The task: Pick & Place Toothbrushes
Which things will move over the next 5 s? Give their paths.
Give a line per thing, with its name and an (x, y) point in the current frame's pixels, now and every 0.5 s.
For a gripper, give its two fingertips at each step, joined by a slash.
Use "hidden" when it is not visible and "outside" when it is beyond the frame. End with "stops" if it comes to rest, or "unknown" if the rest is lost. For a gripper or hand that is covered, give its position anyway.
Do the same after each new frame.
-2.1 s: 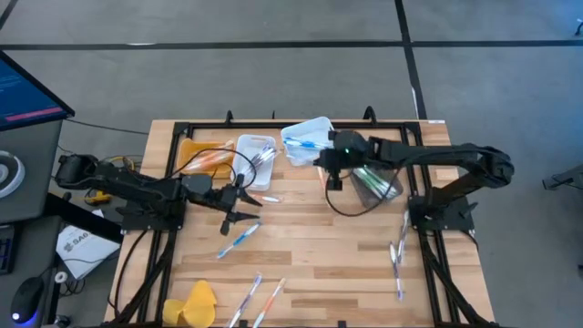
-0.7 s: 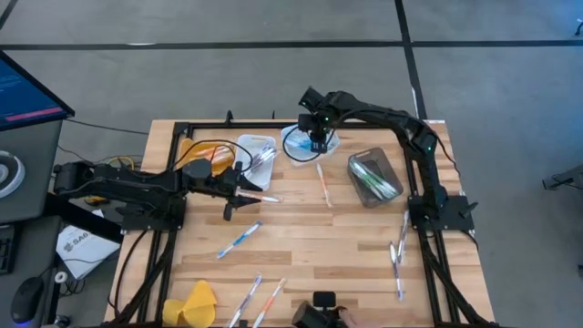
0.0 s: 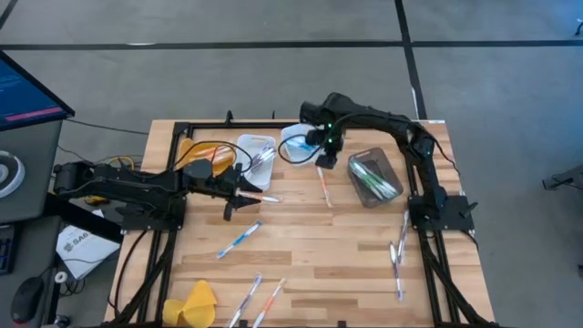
orange toothbrush: (324, 186) (324, 186) (324, 186) (324, 186) (324, 186) (324, 186) (324, 186) (324, 187) (324, 190) (309, 194) (289, 198)
robot's left gripper: (263, 192)/(261, 201) (263, 193)/(261, 201) (261, 195)/(260, 204) (261, 200)/(259, 208) (260, 206)/(258, 214) stops
robot's right gripper: (328, 166)/(331, 157) (326, 194)/(327, 183) (325, 176)/(328, 168) (321, 177)/(327, 171) (317, 184)/(322, 177) (320, 179)/(325, 175) (321, 175)/(326, 172) (319, 187)/(324, 183) (323, 191)/(323, 191) (321, 201)/(322, 201) (291, 198)/(291, 198)

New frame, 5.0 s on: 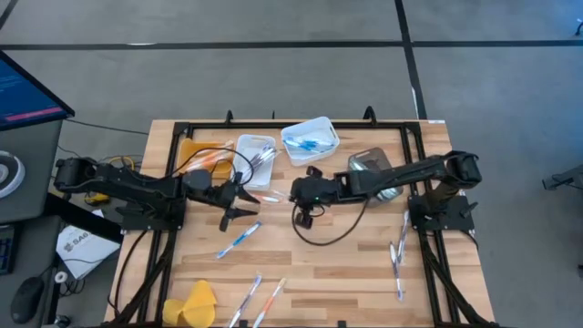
orange toothbrush: (289, 198) (274, 200) (273, 200) (272, 199) (272, 198) (273, 198) (273, 194) (242, 168) (219, 153) (215, 153) (211, 153)
robot's left gripper: (261, 204)/(258, 214) (262, 195)/(261, 205) (262, 190)/(261, 201) (263, 192)/(261, 203) (267, 190)/(265, 201) (267, 194)/(266, 195) (267, 189)/(267, 190) (254, 165)/(254, 166) (221, 145)/(222, 146) (212, 145)/(213, 146) (215, 144)/(215, 145)
robot's right gripper: (291, 198)/(291, 198) (276, 202)/(276, 202) (276, 201)/(276, 201) (276, 198)/(276, 198) (276, 198)/(276, 197) (276, 200)/(276, 198) (288, 213)/(286, 201) (297, 216)/(296, 202) stops

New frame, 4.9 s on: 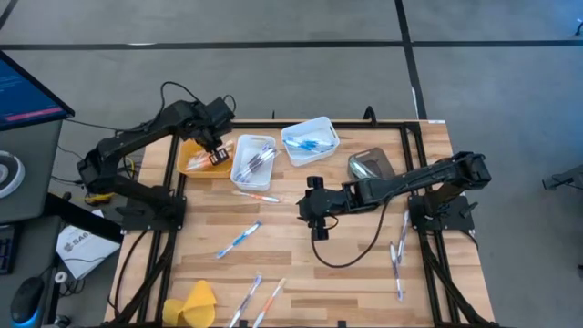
robot's left gripper: (214, 142)/(215, 143) (213, 149)/(214, 152) (210, 149)/(215, 157) (226, 153)/(230, 162) (246, 184)/(245, 193) (247, 190)/(246, 200) (248, 190)/(246, 200) (248, 189)/(246, 200) (248, 193)/(246, 203) (247, 200)/(245, 211) (248, 201)/(245, 212)
robot's right gripper: (298, 216)/(297, 204) (297, 214)/(296, 202) (304, 215)/(303, 203) (339, 228)/(343, 218) (366, 233)/(374, 225) (384, 246)/(391, 237) (388, 250)/(395, 244) (387, 254)/(396, 246) stops

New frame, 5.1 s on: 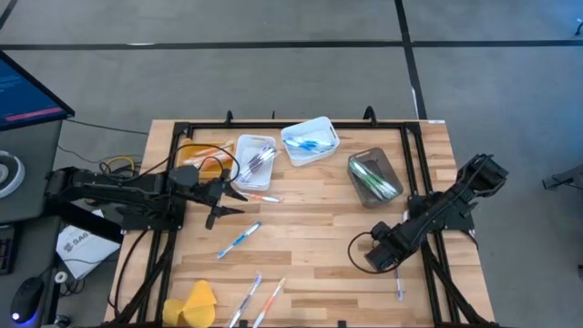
purple toothbrush: (396, 272) (396, 272) (395, 265) (370, 251) (310, 228) (290, 218) (289, 216) (288, 214) (288, 213) (288, 211) (283, 205)
robot's left gripper: (248, 201)/(245, 212) (248, 201)/(245, 212) (248, 201)/(245, 212) (248, 201)/(245, 212) (258, 201)/(256, 212) (274, 203)/(270, 216) (285, 200)/(281, 218) (298, 204)/(295, 223) (298, 209)/(296, 218) (297, 215)/(297, 216) (294, 214)/(294, 215)
robot's right gripper: (386, 256)/(397, 246) (384, 255)/(394, 245) (381, 249)/(382, 248) (351, 238)/(352, 237) (298, 216)/(298, 215) (286, 220)/(286, 218) (285, 216)/(285, 215) (284, 215)/(284, 213) (285, 215)/(284, 213) (286, 219)/(285, 212) (289, 224)/(289, 206)

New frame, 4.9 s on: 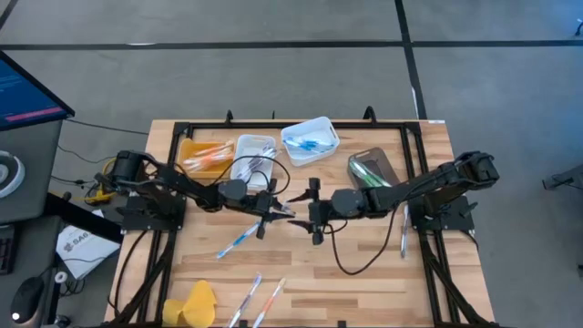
purple toothbrush: (288, 210) (263, 185) (253, 152) (253, 150) (254, 157) stops
robot's left gripper: (296, 216)/(296, 216) (271, 185)/(271, 186) (258, 145)/(258, 145) (257, 150)/(258, 150) (256, 154)/(256, 155) (255, 157)/(256, 158) (255, 155)/(257, 159) (255, 150)/(258, 157) (253, 152)/(256, 160) (257, 187)/(257, 196) (258, 190)/(258, 200)
robot's right gripper: (288, 222)/(287, 204) (296, 223)/(299, 206) (296, 219)/(300, 202) stops

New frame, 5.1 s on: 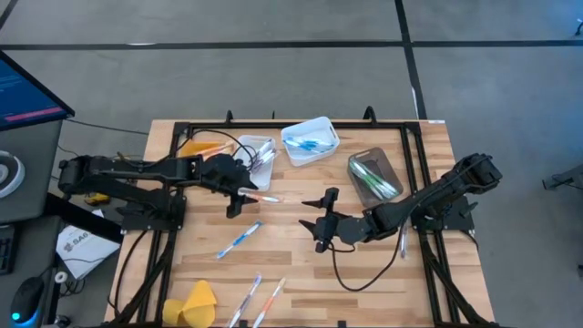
robot's left gripper: (258, 190)/(258, 201) (258, 188)/(258, 203) (257, 200)/(256, 215) (258, 205)/(255, 221) (253, 228)/(250, 245) (246, 230)/(246, 247) (243, 235)/(243, 251) (237, 224)/(241, 239) (236, 225)/(242, 238) (237, 224)/(243, 237) (239, 227)/(240, 231)
robot's right gripper: (299, 220)/(302, 203) (300, 220)/(302, 203) (300, 220)/(302, 203) (299, 214)/(302, 197) (296, 214)/(298, 197) (294, 217)/(296, 200) (294, 226)/(295, 209) stops

